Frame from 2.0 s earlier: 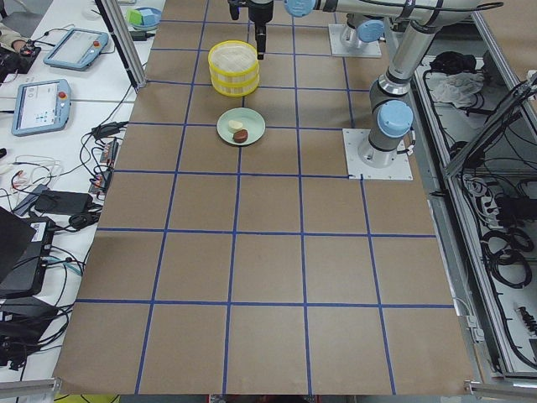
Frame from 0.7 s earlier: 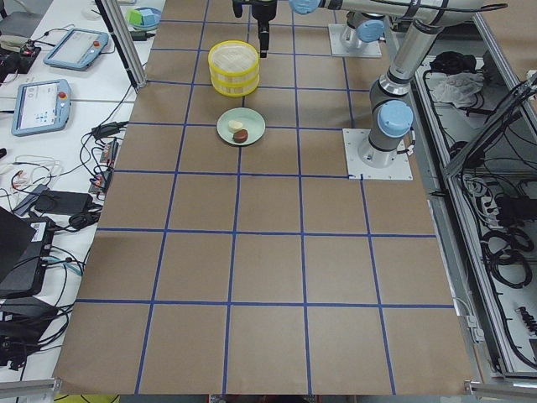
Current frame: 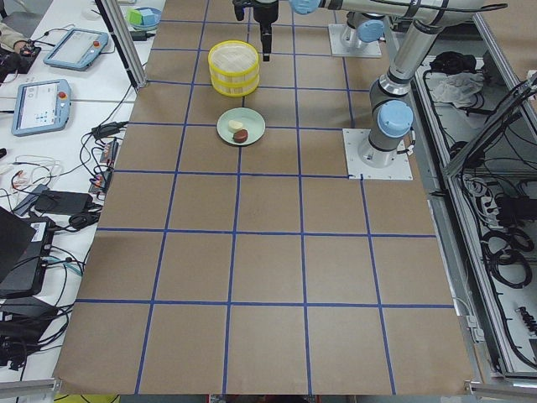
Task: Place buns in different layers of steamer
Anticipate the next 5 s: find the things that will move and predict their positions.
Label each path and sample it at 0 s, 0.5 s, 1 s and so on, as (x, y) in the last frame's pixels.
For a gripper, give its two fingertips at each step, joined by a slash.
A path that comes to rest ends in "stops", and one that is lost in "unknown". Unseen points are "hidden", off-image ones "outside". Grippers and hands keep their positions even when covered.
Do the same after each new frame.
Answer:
robot's left gripper: (266, 62)/(264, 47) (263, 64)/(262, 49) (256, 75)/(259, 59) (250, 99)/(257, 83) (243, 105)/(255, 89) (236, 112)/(249, 97) (230, 125)/(243, 110) (231, 129)/(244, 114) (227, 131)/(240, 116) stops
robot's right gripper: outside outside outside outside outside outside outside (237, 25)/(241, 15) (231, 45)/(236, 35) (234, 53)/(236, 45) (238, 48)/(238, 46)

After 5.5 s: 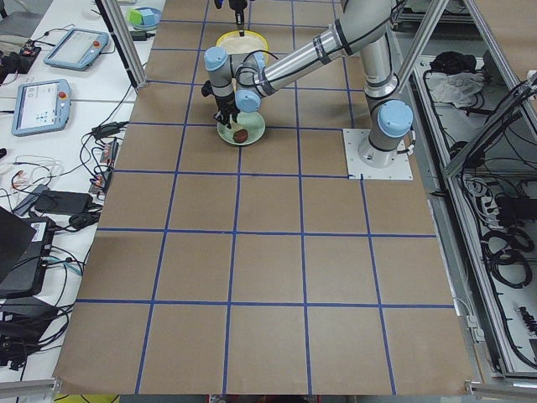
pale cream bun: (232, 123) (226, 101) (222, 81) (224, 69) hidden hidden hidden hidden hidden hidden hidden
yellow steamer layer: (242, 51) (255, 26) (265, 8) (267, 6) (266, 7) (265, 8) (262, 11) (253, 29) (244, 47) (239, 56) (237, 61)
robot's left gripper: (229, 129)/(236, 123) (225, 113)/(227, 112) (219, 80)/(220, 80) (224, 66)/(224, 65) (228, 69)/(232, 63) (225, 78)/(234, 64) (217, 99)/(224, 86) (227, 115)/(226, 100) (239, 121)/(233, 107) (244, 132)/(236, 118) (245, 136)/(238, 123)
robot's right gripper: (242, 38)/(242, 37) (252, 5)/(252, 4) outside outside outside outside outside (250, 20)/(251, 19) (243, 37)/(244, 36) (242, 42)/(242, 41) (241, 45)/(241, 44)

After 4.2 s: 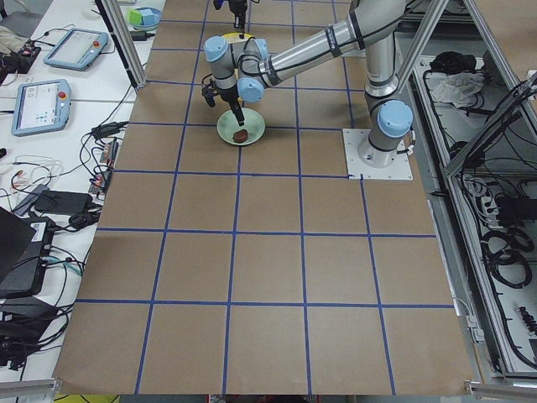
brown bun: (240, 135) (240, 136) (240, 137) (239, 135) (237, 132) (229, 121) (222, 108) (226, 93) (230, 77) (235, 65) (237, 54)
yellow steamer layer: (240, 54) (238, 58) (237, 62) stops
robot's left gripper: (242, 126)/(235, 112) (244, 134)/(237, 121) (245, 137)/(238, 124) (245, 140)/(238, 128) (241, 136)/(239, 133) (229, 123)/(228, 121) (225, 110)/(224, 108) (228, 91)/(228, 90) (232, 81)/(232, 79) (237, 68)/(237, 66) (240, 56)/(239, 54)
robot's right gripper: (243, 39)/(243, 38) (241, 43)/(241, 42) (240, 47)/(240, 46) (240, 49)/(240, 48) (240, 49)/(240, 48) (239, 49)/(239, 48) (238, 49)/(238, 48) (238, 49)/(238, 48) (237, 48)/(238, 45) (238, 19)/(241, 8) outside

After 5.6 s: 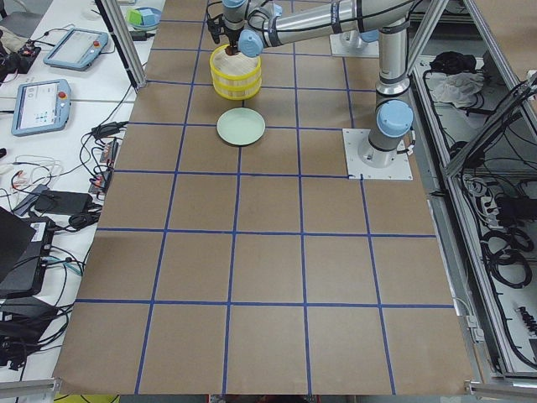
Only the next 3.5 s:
brown bun: (232, 50) (229, 53) (226, 55) stops
robot's left gripper: (235, 53)/(233, 46) (237, 58)/(230, 40) (238, 57)/(230, 38) (236, 58)/(231, 40) (235, 68)/(234, 51) (241, 69)/(241, 51) (248, 69)/(251, 54) (257, 63)/(259, 46)

